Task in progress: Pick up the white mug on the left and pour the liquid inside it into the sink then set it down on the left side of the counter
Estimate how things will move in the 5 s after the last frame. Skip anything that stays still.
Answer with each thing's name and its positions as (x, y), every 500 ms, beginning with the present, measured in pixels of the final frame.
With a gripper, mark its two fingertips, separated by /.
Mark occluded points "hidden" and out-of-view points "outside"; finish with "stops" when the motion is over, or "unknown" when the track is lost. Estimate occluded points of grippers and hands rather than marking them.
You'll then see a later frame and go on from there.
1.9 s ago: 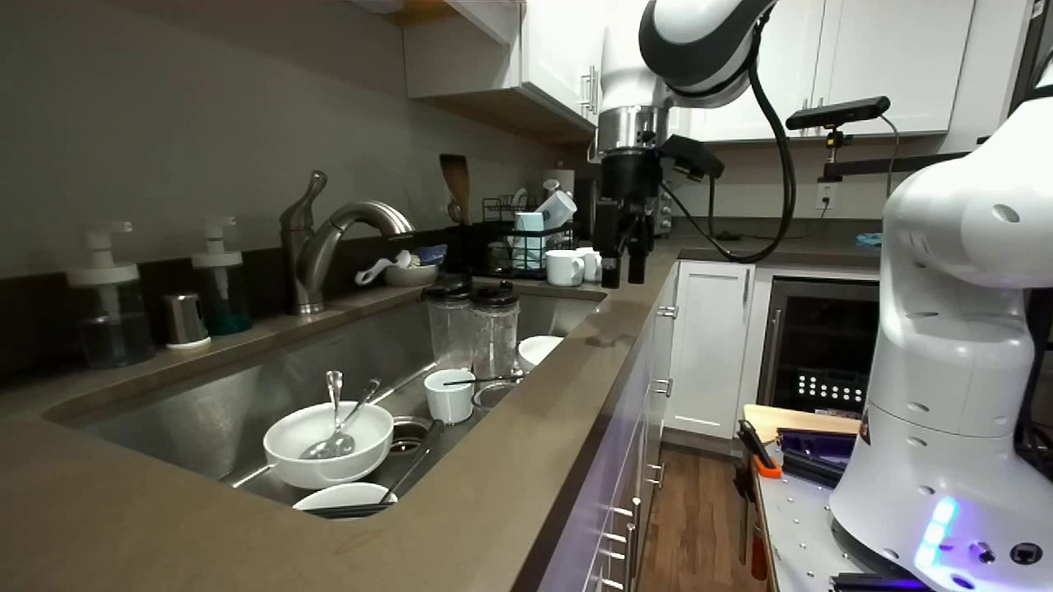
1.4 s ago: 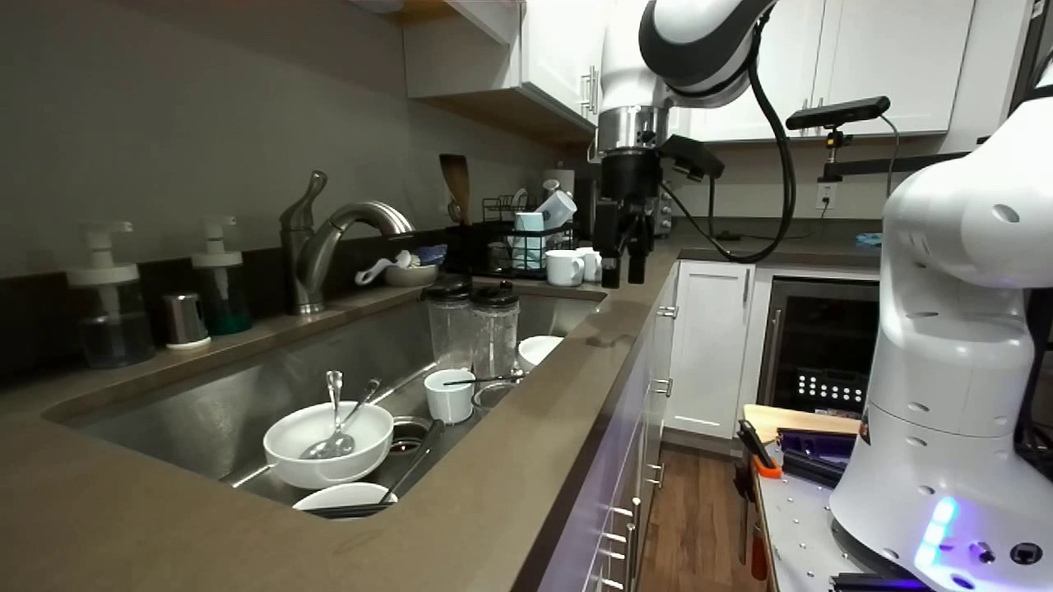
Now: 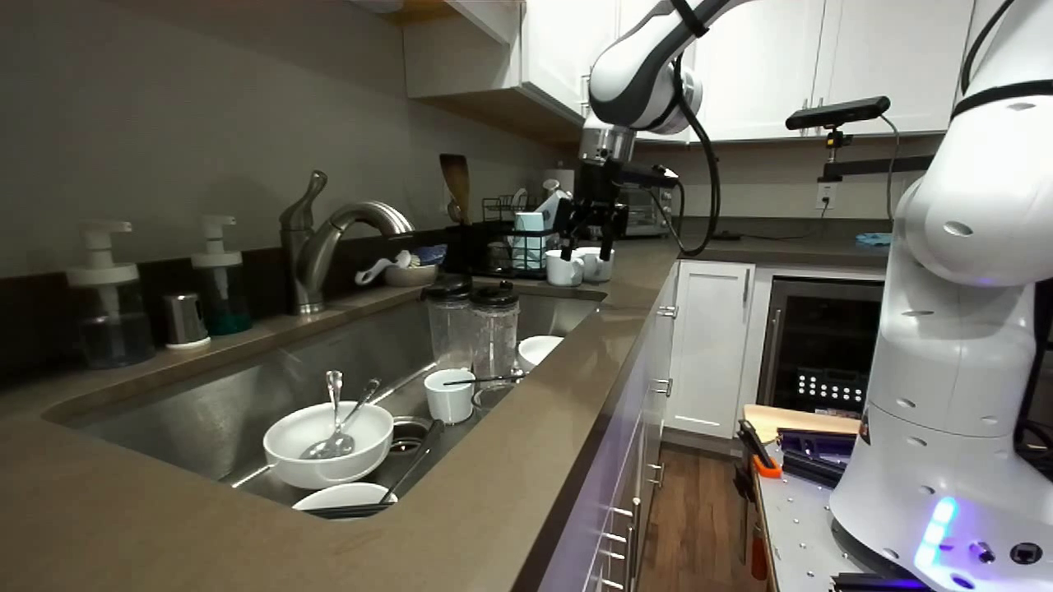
gripper: (603, 261)/(567, 261) (616, 266)/(580, 269) (608, 257)/(573, 259) (608, 261)/(573, 264) (602, 263)/(568, 267) (599, 270)/(567, 275) (588, 279)/(564, 284) (586, 273)/(561, 277) (580, 275)/(568, 277) stops

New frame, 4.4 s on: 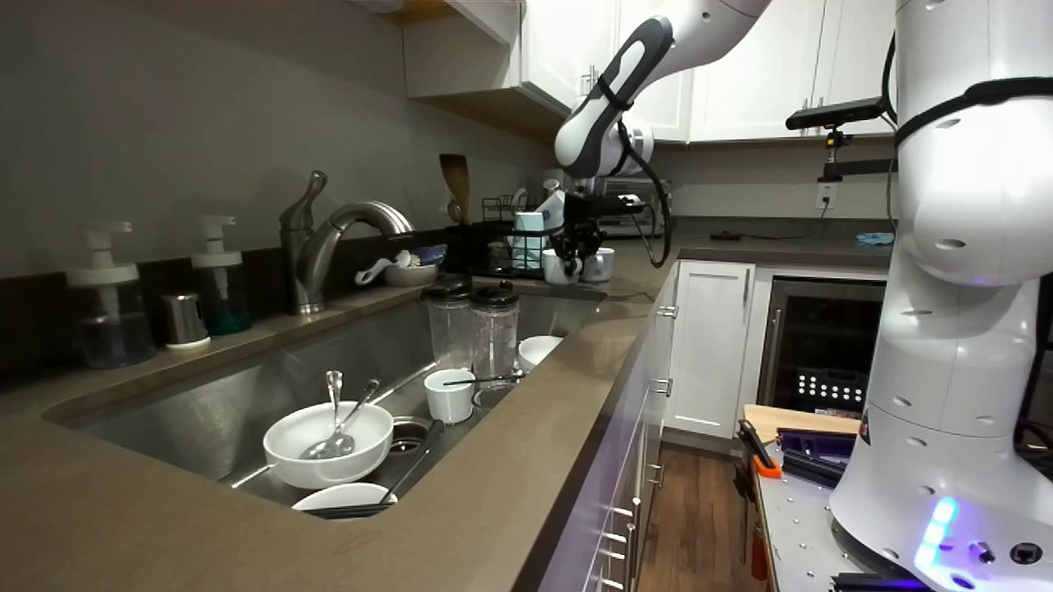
gripper: (579, 274)/(569, 275) (580, 271)/(568, 273) (578, 273)/(573, 274) (581, 273)/(576, 274) (594, 266)/(588, 267) (590, 262)/(585, 263) (580, 254)/(575, 255) (580, 261)/(576, 263) (572, 268)/(569, 271) (575, 260)/(576, 263) (578, 259)/(580, 262)

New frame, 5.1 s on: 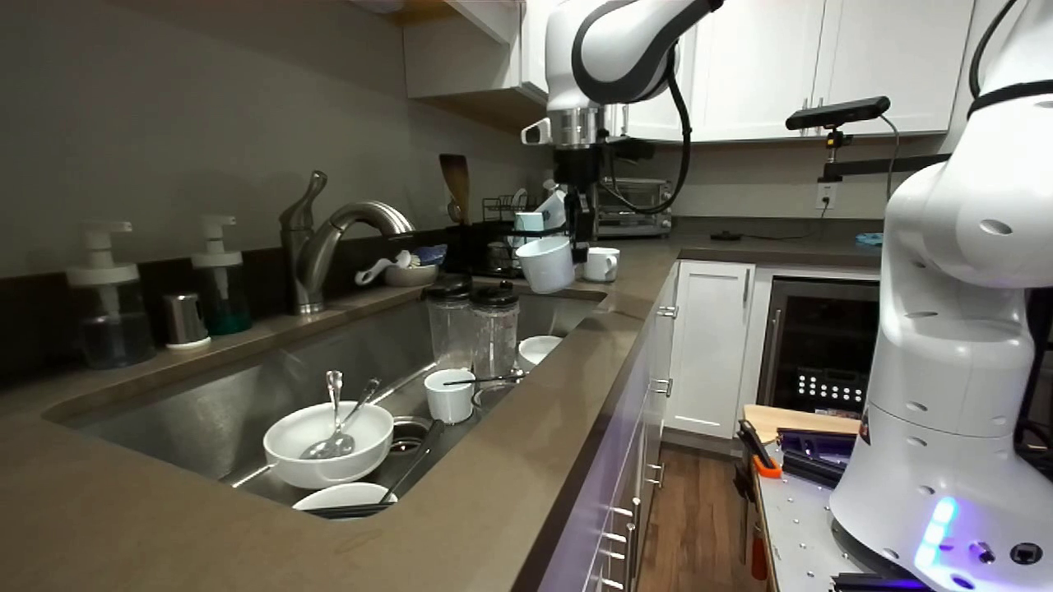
white mug: (548, 265) (534, 274) (523, 271) (516, 274) (505, 270) (506, 260) (510, 255) (505, 259) (505, 260) (501, 271) (479, 297)
gripper: (579, 259)/(580, 262) (564, 264)/(568, 268) (546, 256)/(551, 261) (533, 251)/(540, 255) (520, 244)/(527, 249) (520, 229)/(527, 234) (527, 223)/(534, 229) (525, 225)/(532, 231) (524, 226)/(531, 232) (524, 236)/(531, 242) (508, 267)/(515, 275)

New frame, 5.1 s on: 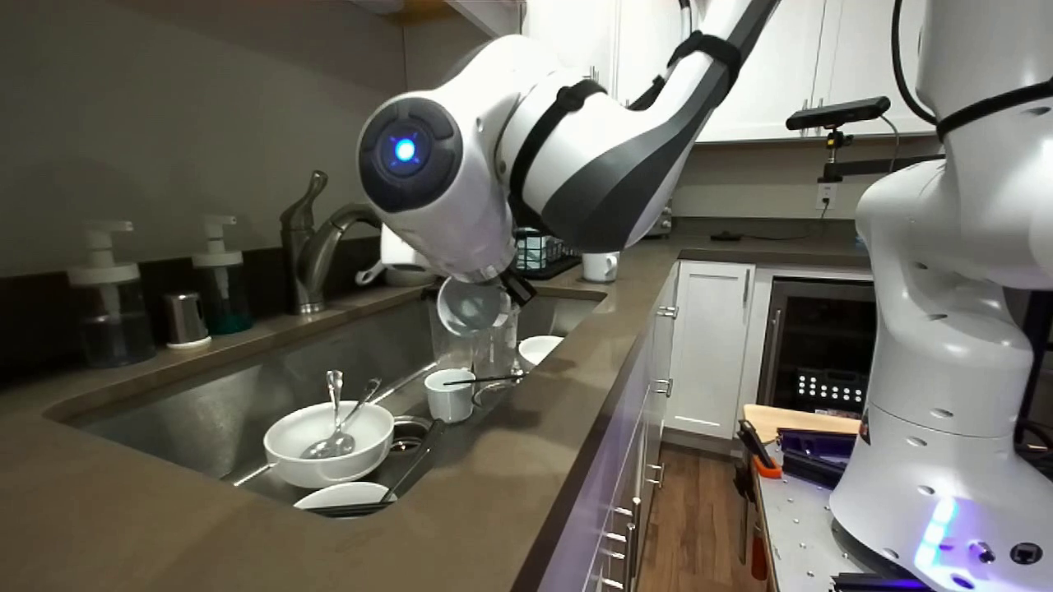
white mug: (472, 304) (415, 304) (358, 300) (323, 333) (296, 366) (295, 374) (267, 393) (228, 406) (189, 396) (161, 392) (110, 415)
gripper: (500, 273)/(507, 280) (450, 280)/(456, 289) (399, 283)/(406, 292) (373, 320)/(380, 328) (354, 351)/(362, 360) (356, 351)/(365, 360) (356, 353)/(365, 362) (300, 380)/(310, 390) (266, 365)/(275, 374) (245, 352)/(255, 362) (214, 364)/(225, 375)

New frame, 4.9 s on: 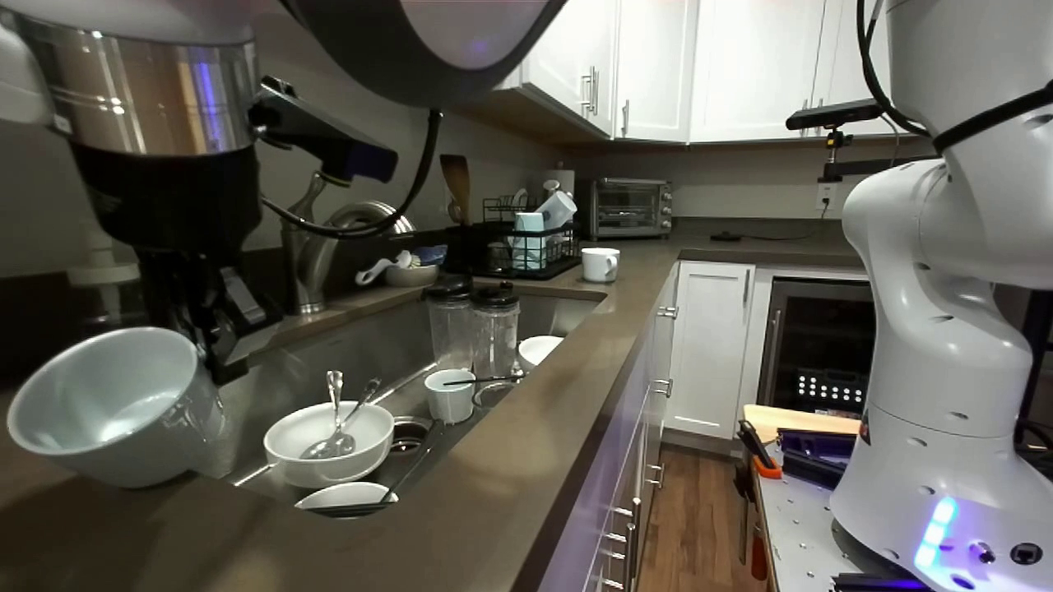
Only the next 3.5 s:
white mug: (122, 406) (39, 468) (0, 507) (1, 504) (6, 497) stops
gripper: (219, 361)/(229, 372) (142, 412)/(153, 425) (67, 469)/(77, 482) (71, 470)/(78, 482) (106, 460)/(112, 474) (153, 454)/(164, 481) (167, 394)/(181, 444) (237, 343)/(250, 394)

